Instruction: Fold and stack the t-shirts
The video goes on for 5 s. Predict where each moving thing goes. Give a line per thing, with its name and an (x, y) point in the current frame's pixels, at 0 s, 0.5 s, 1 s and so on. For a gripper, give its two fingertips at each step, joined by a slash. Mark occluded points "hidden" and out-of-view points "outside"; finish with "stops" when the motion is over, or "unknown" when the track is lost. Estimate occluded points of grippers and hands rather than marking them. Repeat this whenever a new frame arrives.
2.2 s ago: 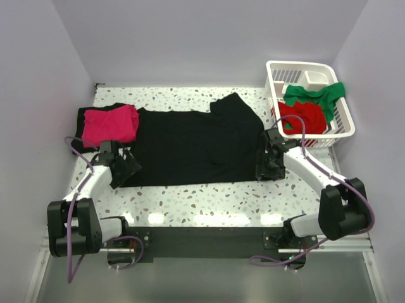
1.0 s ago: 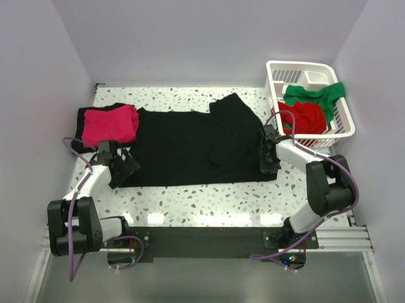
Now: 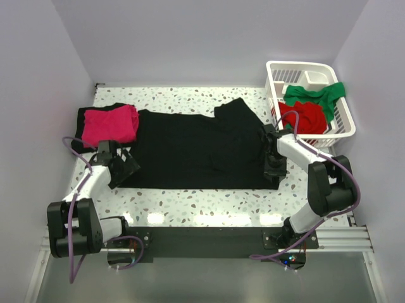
black t-shirt: (200, 150) (200, 150) (200, 150) (201, 157) (206, 169) (211, 177) (210, 178) (206, 183) stops
robot's left gripper: (121, 183)/(137, 170) (127, 154)/(146, 145) (147, 159)/(164, 152) (145, 173)/(162, 162) (141, 193)/(156, 178) (142, 174)/(157, 161) (146, 175)/(161, 163) (138, 185)/(151, 170) (133, 178)/(147, 162) (128, 158)/(144, 144) (127, 155)/(143, 142)
robot's right gripper: (272, 180)/(279, 181) (249, 160)/(264, 161) (228, 158)/(241, 158) (231, 168)/(244, 169) (240, 190)/(254, 192) (238, 176)/(253, 177) (233, 179)/(248, 180) (225, 186)/(240, 186) (221, 175)/(238, 173) (239, 138)/(251, 138) (246, 126)/(254, 127)

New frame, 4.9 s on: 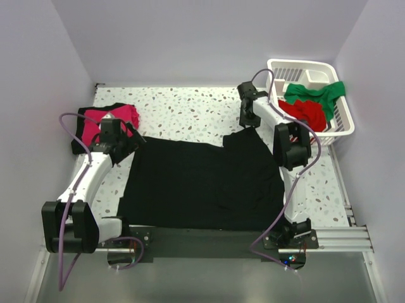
black t-shirt: (205, 184) (205, 184) (205, 184) (205, 184) (205, 184) (205, 184) (205, 184) (205, 184) (205, 184) (208, 180) (213, 164)
robot's left gripper: (126, 155)/(143, 142) (127, 153)/(144, 140) (126, 153)/(143, 141) (126, 153)/(143, 140) (127, 150)/(145, 141) (135, 138)/(149, 134) (137, 138)/(148, 135) (136, 137)/(143, 136) (139, 137)/(141, 136) (141, 136)/(141, 136) (143, 126)/(143, 126)
robot's right gripper: (246, 127)/(254, 127) (246, 124)/(254, 124) (247, 125)/(256, 125) (251, 127)/(254, 128) (258, 129)/(258, 129) (265, 131)/(266, 131) (266, 132)/(266, 132) (266, 132)/(266, 132) (266, 132)/(266, 132) (265, 127)/(265, 127) (269, 100)/(269, 100)

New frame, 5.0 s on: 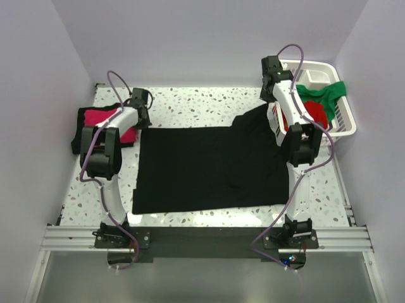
black t-shirt: (213, 164) (213, 160) (212, 161) (211, 167) (211, 171) (211, 174) stops
robot's left gripper: (143, 128)/(143, 128) (143, 121)/(143, 121) (139, 124)/(139, 124) (136, 137)/(136, 137) (133, 148)/(133, 148) (132, 161)/(135, 160) (128, 164)/(145, 157) (143, 151)/(159, 145) (148, 165)/(164, 159) (149, 165)/(165, 159) (153, 159)/(169, 154)
robot's right gripper: (269, 101)/(270, 101) (265, 103)/(265, 103) (268, 107)/(268, 107) (272, 131)/(272, 131) (278, 152)/(278, 152) (279, 167)/(279, 167) (269, 166)/(282, 171) (241, 159)/(253, 161) (232, 162)/(242, 162) (232, 178)/(242, 179) (227, 175)/(239, 175)

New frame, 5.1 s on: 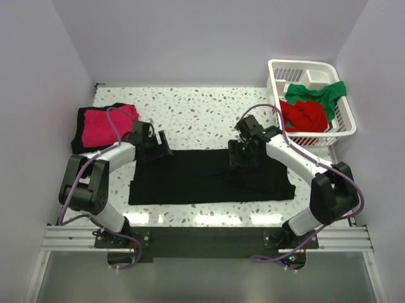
black t-shirt: (211, 177) (202, 179) (195, 182) (192, 183) (189, 185) (189, 185) (189, 185) (189, 186) (189, 189) stops
robot's left gripper: (157, 159)/(172, 153) (150, 162)/(165, 153) (133, 171)/(151, 161) (128, 172)/(147, 163) stops
robot's right gripper: (229, 170)/(241, 170) (233, 174)/(246, 175) (219, 185)/(231, 184) (238, 151)/(250, 151) (247, 157)/(257, 157) (249, 159)/(252, 160) (247, 160)/(254, 161) (253, 162)/(253, 162) (257, 166)/(257, 166) (257, 166)/(265, 167) (254, 155)/(263, 157)

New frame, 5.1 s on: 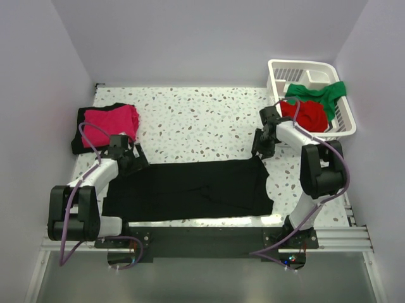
black t-shirt: (188, 190) (188, 190) (188, 190) (188, 190) (188, 190) (188, 190) (188, 190) (189, 189) (188, 181) (187, 168) (189, 167)
robot's left gripper: (128, 175)/(147, 166) (127, 175)/(146, 166) (127, 176)/(146, 167) (126, 163)/(145, 153) (135, 168)/(155, 161) (134, 171)/(154, 164) (139, 172)/(158, 166) (145, 177)/(164, 171) (145, 173)/(164, 167) (145, 170)/(165, 165) (148, 173)/(167, 168)
robot's right gripper: (253, 156)/(261, 158) (259, 160)/(259, 160) (260, 161)/(265, 163) (258, 156)/(272, 159) (256, 166)/(270, 170) (247, 172)/(262, 174) (240, 170)/(255, 170) (236, 176)/(252, 177) (235, 160)/(251, 160) (220, 128)/(235, 129) (219, 124)/(234, 126)

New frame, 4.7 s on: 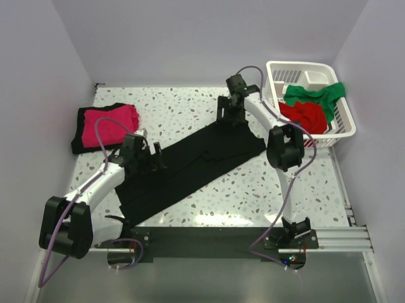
black t-shirt: (187, 168) (190, 165) (190, 165) (189, 156) (191, 155) (200, 161) (209, 165) stops
robot's left gripper: (147, 170)/(166, 165) (148, 177)/(167, 171) (150, 178)/(168, 173) (153, 174)/(171, 169) (162, 184)/(179, 180) (180, 199)/(197, 197) (198, 208)/(217, 211) (185, 202)/(205, 203) (166, 212)/(186, 210) (167, 212)/(183, 211) (163, 218)/(179, 217)
robot's right gripper: (218, 123)/(232, 125) (223, 150)/(238, 152) (224, 149)/(239, 151) (222, 124)/(236, 126) (217, 119)/(232, 123) (220, 113)/(236, 117) (230, 148)/(246, 151) (229, 183)/(246, 185) (228, 222)/(241, 223) (228, 234)/(238, 234) (223, 233)/(229, 234)

